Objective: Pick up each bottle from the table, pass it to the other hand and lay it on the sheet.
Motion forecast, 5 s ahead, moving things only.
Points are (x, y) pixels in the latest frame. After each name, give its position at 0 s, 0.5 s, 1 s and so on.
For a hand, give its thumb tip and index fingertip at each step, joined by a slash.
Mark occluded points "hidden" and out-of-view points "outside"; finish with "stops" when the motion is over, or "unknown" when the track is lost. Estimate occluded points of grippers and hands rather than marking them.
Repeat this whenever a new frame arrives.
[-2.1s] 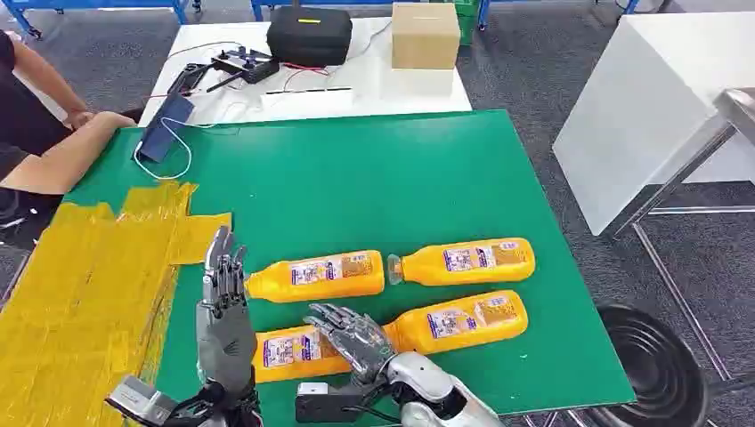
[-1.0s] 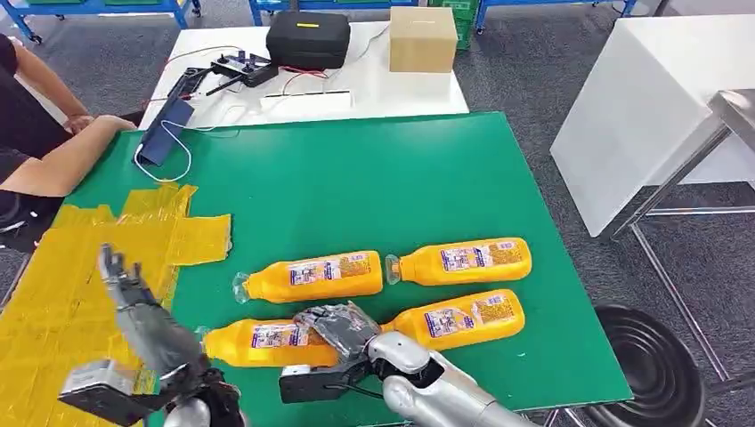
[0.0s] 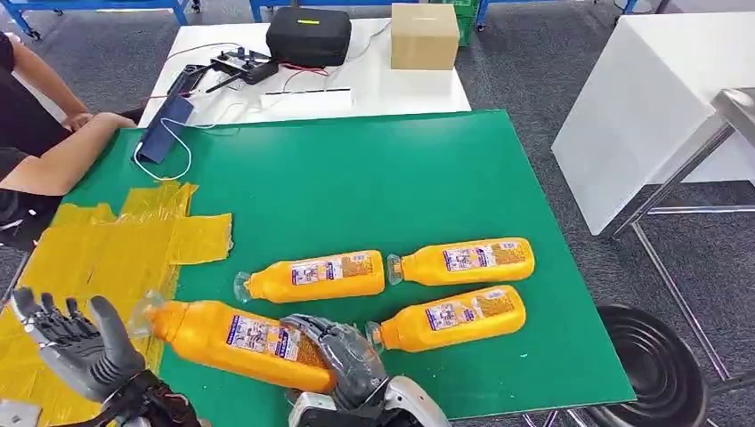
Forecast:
orange detergent bottle: (242, 343) (227, 322) (221, 308) (241, 318) (243, 330) (241, 337) (221, 343) (219, 345) (206, 336) (133, 294) (101, 275)
left robot hand: (99, 300)/(71, 300) (140, 311)/(119, 295) (178, 323)/(164, 289) (198, 335)/(187, 275) (205, 352)/(192, 267) (195, 357)/(201, 270) (196, 353)/(203, 274) (196, 355)/(209, 299) (195, 344)/(201, 289) (162, 287)/(139, 243) (152, 263)/(122, 221)
right robot hand: (293, 393)/(281, 321) (278, 376)/(273, 301) (271, 366)/(272, 287) (291, 379)/(291, 297) (293, 385)/(288, 305) (290, 389)/(283, 311) (278, 392)/(266, 316) (275, 394)/(263, 318) (282, 387)/(271, 311) (303, 355)/(301, 274) (314, 322)/(315, 247)

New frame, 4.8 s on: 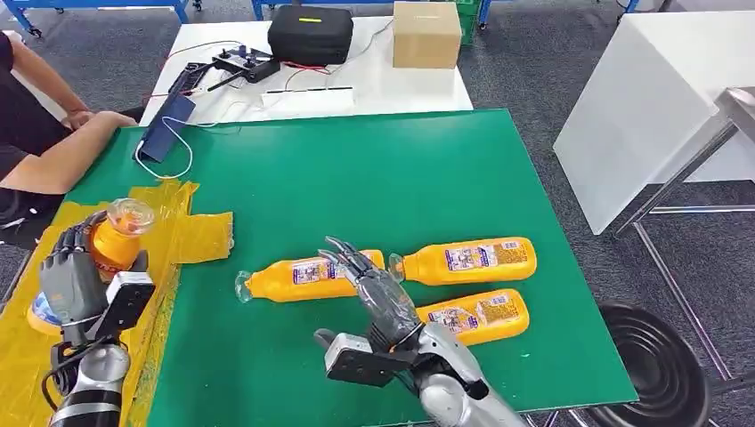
orange detergent bottle: (90, 269) (119, 283) (141, 289) (150, 285) (151, 288) (150, 285) (150, 282) (146, 280) (127, 262) (123, 205) (160, 134)
orange detergent bottle: (314, 277) (314, 277) (314, 277) (314, 277) (314, 277) (314, 277) (314, 277) (314, 277) (314, 277) (311, 279) (304, 226)
left robot hand: (143, 254)/(101, 215) (166, 276)/(153, 230) (184, 290)/(192, 241) (199, 290)/(206, 240) (205, 299)/(205, 236) (207, 300)/(194, 227) (214, 294)/(192, 218) (223, 289)/(199, 211) (231, 284)/(208, 206) (247, 278)/(227, 198) (234, 277)/(216, 204)
right robot hand: (316, 335)/(319, 252) (312, 303)/(309, 239) (303, 277)/(295, 226) (296, 268)/(285, 220) (326, 279)/(320, 228) (360, 289)/(356, 234) (359, 289)/(354, 231) (343, 288)/(336, 231) (334, 294)/(329, 247) (331, 298)/(329, 255) (331, 258)/(334, 211)
person's right hand: (125, 116)/(138, 121) (125, 116)/(138, 121) (126, 116)/(139, 122) (127, 117)/(140, 123) (126, 117)/(139, 123) (125, 116)/(138, 122) (106, 106)/(110, 104) (81, 116)/(74, 107) (82, 223)/(79, 240) (97, 180)/(109, 199) (144, 108)/(165, 119)

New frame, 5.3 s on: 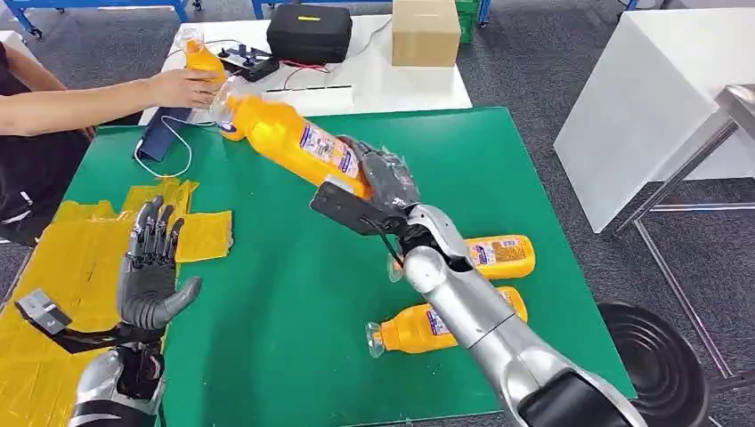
orange detergent bottle: (297, 145) (270, 168) (231, 207) (195, 248) (180, 278) (160, 321) (156, 325) (155, 327) (165, 318) (117, 327) (108, 341)
left robot hand: (198, 281)/(181, 219) (175, 304)/(189, 233) (164, 324)/(195, 250) (167, 333)/(198, 262) (175, 335)/(201, 261) (184, 342)/(203, 262) (182, 345)/(201, 279) (181, 347)/(197, 291) (203, 333)/(190, 287) (155, 343)/(149, 292) (146, 360)/(147, 306)
right robot hand: (333, 196)/(339, 138) (313, 219)/(312, 156) (286, 256)/(276, 189) (259, 292)/(242, 224) (244, 318)/(224, 251) (227, 355)/(205, 286) (225, 357)/(199, 290) (224, 358)/(198, 291) (239, 364)/(214, 286) (344, 315)/(339, 227) (446, 297)/(439, 209)
person's right hand: (198, 71)/(218, 75) outside outside outside outside outside (112, 113)/(126, 121) (115, 113)/(131, 122) stops

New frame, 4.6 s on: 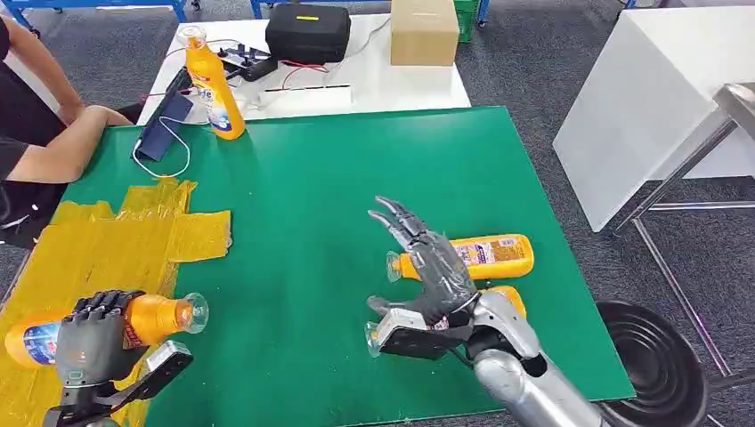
orange detergent bottle: (214, 88) (214, 88) (219, 90) (219, 90) (219, 90) (219, 90) (215, 94) (207, 101) (199, 106) (200, 106) (206, 95)
orange detergent bottle: (104, 330) (108, 343) (116, 333) (132, 317) (138, 315) (138, 318) (118, 302) (84, 275) (54, 249) (103, 178) (178, 122)
orange detergent bottle: (452, 321) (452, 321) (452, 321) (452, 321) (452, 321) (452, 321) (441, 317) (424, 311) (408, 305) (406, 302) (381, 330)
orange detergent bottle: (465, 259) (465, 259) (467, 259) (467, 259) (467, 259) (467, 259) (461, 257) (450, 252) (439, 247) (438, 245) (448, 247)
left robot hand: (142, 347)/(139, 294) (147, 363)/(149, 309) (153, 356)/(159, 297) (155, 343)/(166, 284) (154, 342)/(169, 282) (149, 346)/(164, 286) (157, 340)/(169, 281) (175, 330)/(182, 270) (196, 316)/(192, 254) (225, 313)/(206, 245) (222, 354)/(213, 276)
right robot hand: (369, 302)/(369, 212) (465, 296)/(457, 208) (477, 301)/(462, 213) (466, 312)/(452, 244) (465, 319)/(452, 260) (479, 331)/(472, 275) (474, 335)/(471, 280) (455, 328)/(451, 276) (437, 322)/(432, 273) (436, 321)/(433, 275) (418, 364)/(411, 305)
person's right hand: (116, 113)/(132, 123) (119, 114)/(136, 124) (124, 114)/(142, 124) (124, 114)/(142, 123) (125, 110)/(140, 121) (109, 126)/(120, 138) (77, 163)/(85, 179) (41, 206)/(48, 228) (31, 231)/(31, 254) (93, 159)/(107, 176) (174, 113)/(196, 125)
person's left hand: (66, 119)/(83, 130) (68, 119)/(85, 130) (74, 121)/(90, 131) (74, 121)/(90, 131) (74, 121)/(90, 131) (74, 121)/(92, 135) (70, 127)/(90, 144) (63, 137)/(83, 154) (56, 144)/(75, 161) (56, 144)/(75, 159) (60, 129)/(79, 140)

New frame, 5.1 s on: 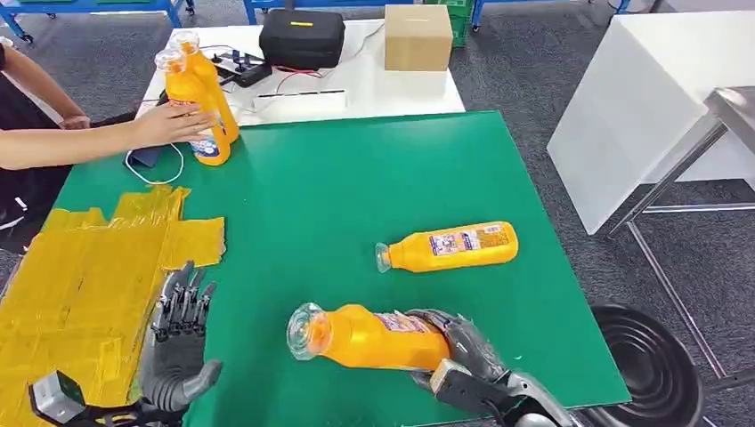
orange detergent bottle: (375, 337) (360, 335) (304, 272) (281, 252) (252, 276) (224, 311) (224, 309) (229, 296) (214, 279) (178, 292) (176, 289)
left robot hand: (219, 364)/(214, 284) (216, 374)/(228, 287) (251, 366)/(262, 283) (245, 356)/(257, 274) (255, 345)/(250, 269) (263, 341)/(257, 266) (263, 338)/(262, 286) (266, 314)/(238, 279) (248, 293)/(202, 257) (207, 309)/(192, 266) (205, 306)/(198, 261)
right robot hand: (413, 375)/(405, 313) (396, 374)/(389, 307) (349, 321)/(344, 256) (319, 307)/(321, 247) (293, 324)/(290, 270) (273, 344)/(269, 297) (272, 344)/(269, 297) (284, 336)/(272, 280) (322, 299)/(316, 231) (408, 254)/(405, 195) (442, 234)/(441, 180)
person's right hand: (191, 105)/(215, 117) (101, 51)/(78, 35) (127, 100)/(138, 109) (123, 113)/(134, 118) (123, 113)/(134, 118) (123, 113)/(134, 118) (123, 113)/(134, 118) (123, 113)/(134, 118) (123, 113)/(134, 118) (124, 113)/(136, 118) (132, 115)/(145, 120)

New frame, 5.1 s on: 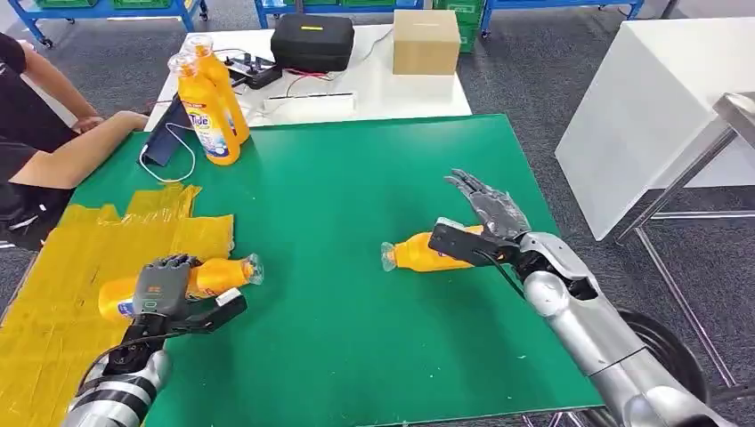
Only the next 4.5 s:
orange detergent bottle: (177, 287) (181, 282) (184, 284) (191, 288) (220, 295) (225, 306) (225, 313) (229, 321) stops
orange detergent bottle: (455, 248) (458, 248) (459, 248) (459, 248) (456, 247) (457, 247) (458, 246) (461, 245) (452, 242) (403, 231)
left robot hand: (206, 304)/(199, 259) (211, 301)/(205, 243) (214, 302)/(208, 237) (218, 308)/(217, 241) (240, 318)/(252, 247) (252, 325)/(268, 252) (261, 325)/(275, 252) (279, 313)/(282, 246) (276, 310)/(275, 244) (242, 317)/(228, 250)
right robot hand: (446, 231)/(445, 178) (461, 238)/(460, 189) (491, 265)/(489, 209) (510, 286)/(505, 223) (482, 275)/(481, 216) (448, 271)/(448, 213) (455, 272)/(454, 221) (482, 267)/(484, 224) (473, 269)/(477, 226) (421, 278)/(432, 226)
person's right hand: (134, 116)/(147, 120) (140, 116)/(153, 121) (141, 115)/(154, 119) (138, 112)/(151, 117) (135, 111)/(148, 116) (121, 95)/(131, 106) (62, 68)/(75, 80) (67, 69)/(85, 85) (80, 88)/(97, 105) (113, 152)/(121, 163)

